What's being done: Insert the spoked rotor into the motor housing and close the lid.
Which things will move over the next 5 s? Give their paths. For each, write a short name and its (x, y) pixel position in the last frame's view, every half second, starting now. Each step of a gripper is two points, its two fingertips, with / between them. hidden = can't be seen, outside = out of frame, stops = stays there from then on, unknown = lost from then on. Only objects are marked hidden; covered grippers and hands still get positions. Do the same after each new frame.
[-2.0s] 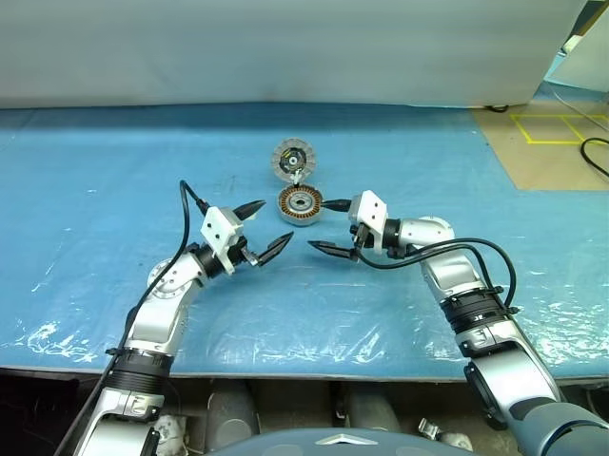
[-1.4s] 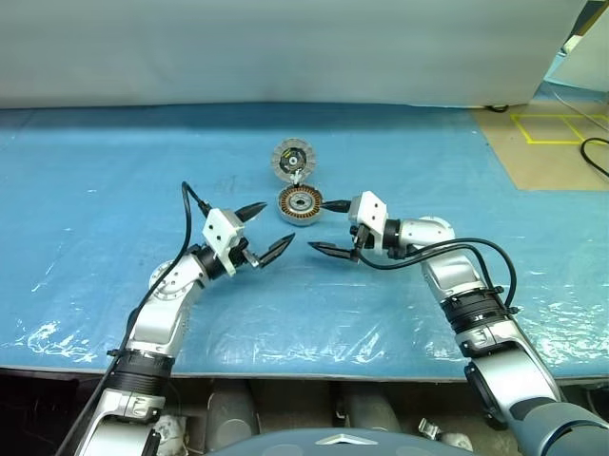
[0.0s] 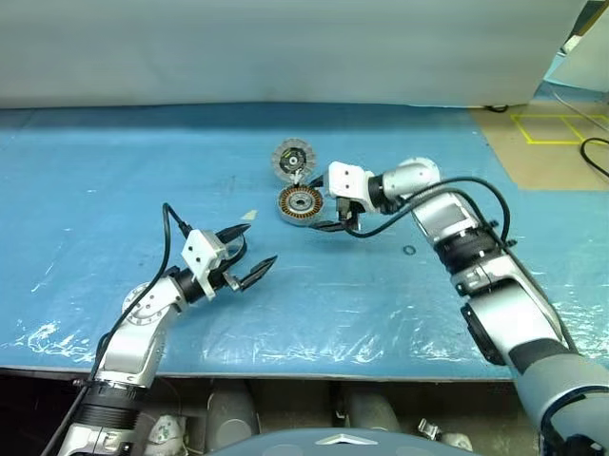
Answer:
motor housing with copper windings: (300, 204) (298, 204) (302, 200) (308, 217) (309, 235) stops
round gray motor lid: (293, 161) (291, 160) (315, 157) (320, 170) (319, 186) (321, 190) stops
small black washer: (409, 250) (409, 250) (409, 250) (409, 250) (409, 250) (409, 250) (409, 250) (409, 250) (405, 249) (392, 252) (389, 253)
left gripper: (251, 224)/(278, 256) (247, 223)/(275, 253) (246, 222)/(275, 253) (246, 222)/(274, 252) (246, 221)/(275, 252) (257, 223)/(285, 255) (274, 225)/(299, 260) (284, 230)/(307, 265) stops
right gripper: (308, 184)/(308, 226) (310, 191)/(317, 230) (322, 178)/(323, 227) (332, 186)/(324, 235) (334, 200)/(321, 252) (330, 209)/(325, 250) (340, 216)/(344, 242) (406, 223)/(395, 242) (415, 236)/(402, 252) (402, 243)/(391, 260) (393, 247)/(383, 265)

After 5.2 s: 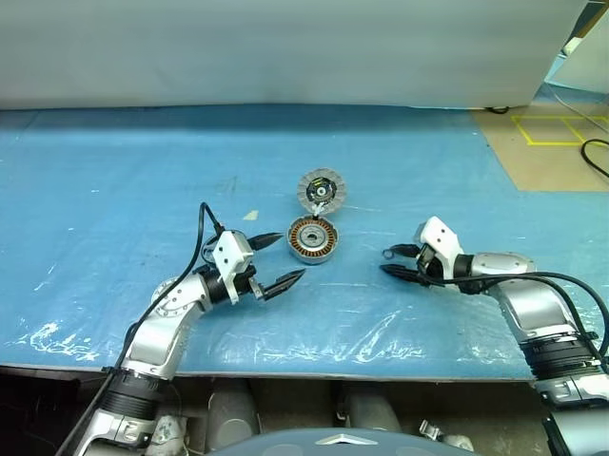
small black washer: (388, 254) (388, 254) (360, 240) (325, 224) (304, 219) (307, 225) (311, 231) stops
left gripper: (284, 235)/(306, 269) (282, 237)/(304, 271) (277, 236)/(299, 269) (270, 234)/(294, 268) stops
right gripper: (389, 249)/(380, 266) (391, 247)/(380, 264) (362, 234)/(354, 249) (326, 218)/(321, 230) (305, 213)/(302, 223) (308, 220)/(305, 229) (310, 227)/(307, 235) (311, 230)/(308, 237) (310, 219)/(301, 243) (306, 221)/(303, 230) (304, 226)/(302, 230)

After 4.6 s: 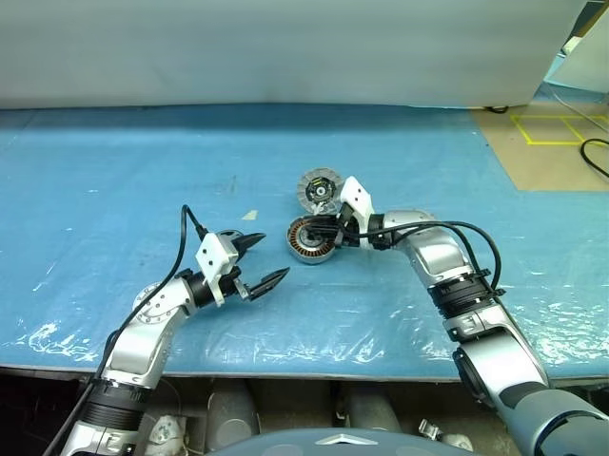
motor housing with copper windings: (311, 239) (311, 239) (310, 239) (313, 240) (316, 241) (319, 242) (320, 242) stops
spoked rotor: (226, 248) (226, 248) (226, 248) (226, 248) (227, 248) (229, 247) (230, 247) (229, 247) (228, 248) (229, 246) (243, 246)
left gripper: (266, 235)/(290, 268) (267, 235)/(290, 268) (267, 236)/(290, 269) (256, 222)/(281, 253) (245, 209)/(272, 237) (224, 219)/(240, 238) (222, 230)/(228, 248) (225, 232)/(226, 253) (226, 234)/(224, 257) (229, 237)/(226, 253) (242, 237)/(239, 252)
right gripper: (305, 222)/(304, 227) (304, 227)/(302, 231) (303, 231)/(301, 235) (306, 232)/(304, 236) (309, 233)/(308, 237) (313, 234)/(312, 238) (312, 240)/(312, 243) (311, 242)/(311, 246) (311, 242)/(311, 246) (310, 242)/(310, 246) (327, 229)/(327, 232)

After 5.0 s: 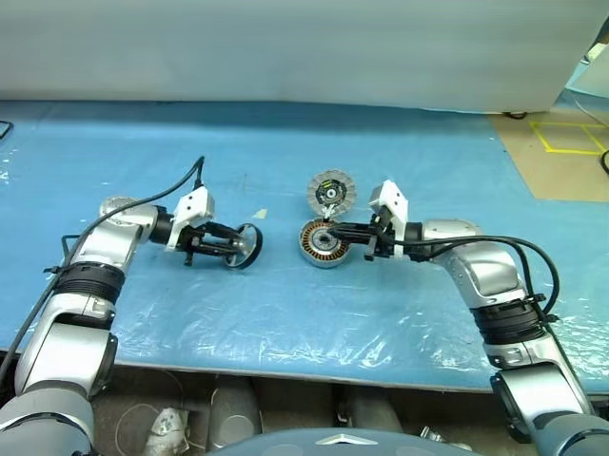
motor housing with copper windings: (324, 242) (326, 243) (328, 244) (330, 244) (330, 244) (329, 244) (326, 244) (329, 245) (330, 247) (325, 256) (320, 265)
round gray motor lid: (331, 193) (333, 193) (334, 194) (334, 194) (334, 194) (332, 193) (328, 192) (332, 194) (334, 196) (333, 204) (332, 212)
spoked rotor: (243, 246) (272, 239) (302, 233) (317, 228) (322, 228) (325, 231) (320, 233) (327, 239) (330, 244) (325, 253) (320, 262)
left gripper: (242, 237)/(239, 252) (271, 230)/(269, 244) (301, 223)/(298, 237) (316, 218)/(313, 232) (321, 217)/(318, 231) (323, 220)/(320, 235) (318, 222)/(315, 237) (330, 213)/(328, 225) (342, 220)/(341, 223) (339, 227)/(338, 231) (336, 235)/(335, 238)
right gripper: (327, 229)/(327, 232) (345, 237)/(345, 240) (362, 245)/(362, 248) (371, 249)/(371, 253) (373, 252)/(372, 256) (373, 253)/(373, 257) (372, 249)/(372, 253) (370, 244)/(370, 247) (368, 236)/(368, 239) (367, 230)/(367, 234) (366, 225)/(366, 229)

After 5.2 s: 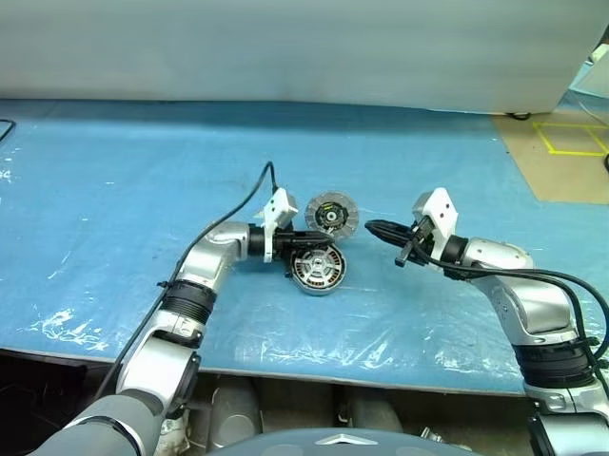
motor housing with copper windings: (318, 269) (314, 268) (312, 268) (310, 268) (309, 268) (306, 265) (307, 262) (310, 263) (310, 263) (310, 263) (315, 265)
round gray motor lid: (331, 216) (325, 216) (316, 224) (309, 263) (309, 263) (306, 260) (307, 257) (310, 258) (310, 259) (310, 259) (315, 260)
left gripper: (335, 237)/(334, 241) (298, 248)/(297, 252) (253, 255)/(253, 258) (244, 258)/(244, 262) (249, 258)/(249, 262) (249, 260)/(249, 264) (249, 258)/(249, 262) (258, 267)/(258, 271) (288, 250)/(289, 254) (291, 253)/(292, 256) (295, 254)/(296, 257)
right gripper: (365, 223)/(365, 227) (344, 204)/(344, 208) (306, 205)/(305, 209) (300, 244)/(300, 248) (307, 234)/(299, 272) (298, 237)/(293, 274) (298, 237)/(293, 270) (300, 237)/(296, 271) (299, 238)/(295, 272) (299, 238)/(294, 272) (299, 237)/(292, 276)

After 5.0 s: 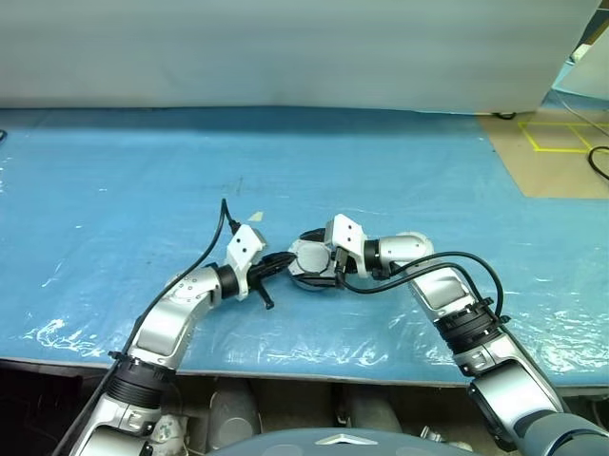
motor housing with copper windings: (315, 265) (319, 266) (319, 267) (320, 268) (318, 274) (311, 276) (311, 273) (311, 245) (310, 212) (306, 183) (299, 176)
round gray motor lid: (315, 260) (319, 262) (319, 264) (320, 265) (318, 270) (311, 274) (311, 269) (310, 241) (309, 208) (305, 179) (298, 171)
left gripper: (295, 254)/(296, 257) (299, 256)/(300, 260) (300, 258)/(301, 261) (302, 259)/(303, 262) (301, 259)/(302, 263) (298, 256)/(299, 260) (294, 256)/(295, 259) (272, 233)/(273, 236) (246, 204)/(246, 207) (235, 183)/(236, 186) (248, 178)/(249, 180)
right gripper: (299, 237)/(292, 276) (299, 221)/(296, 263) (305, 240)/(306, 269) (312, 259)/(316, 276) (318, 270)/(324, 280) (319, 271)/(324, 281) (318, 262)/(323, 275) (318, 235)/(320, 249) (319, 203)/(318, 218) (317, 175)/(313, 191) (309, 167)/(306, 185)

